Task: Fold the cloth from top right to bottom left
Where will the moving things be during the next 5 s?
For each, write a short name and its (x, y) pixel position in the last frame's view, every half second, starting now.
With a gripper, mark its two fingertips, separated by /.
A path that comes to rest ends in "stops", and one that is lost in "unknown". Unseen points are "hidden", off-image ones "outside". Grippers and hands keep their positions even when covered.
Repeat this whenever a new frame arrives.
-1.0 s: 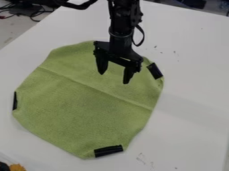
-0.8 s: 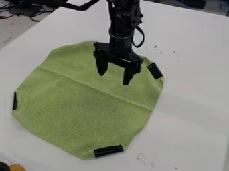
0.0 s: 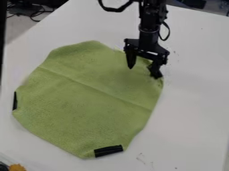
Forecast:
green cloth: (89, 97) (89, 97) (89, 97) (89, 97) (89, 96) (89, 97) (85, 99) (75, 103) (71, 108) (68, 114) (65, 119)
black robot gripper: (131, 69)/(155, 76) (134, 71)/(157, 78) (141, 71)/(161, 78) (142, 68)/(160, 73) (143, 69)/(153, 73) (140, 69)/(146, 71) (115, 62)/(122, 64) (75, 71)/(82, 72) (55, 93)/(61, 93) (39, 118)/(46, 117) (23, 135)/(37, 131)

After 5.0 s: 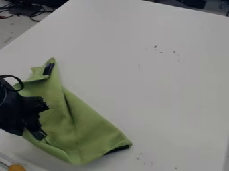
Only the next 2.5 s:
green cloth: (65, 119) (60, 121) (58, 120) (55, 121) stops
black robot gripper: (23, 135)/(37, 131) (9, 126)/(43, 121) (11, 117)/(48, 113) (8, 108)/(43, 109) (13, 100)/(44, 105) (16, 98)/(46, 104)

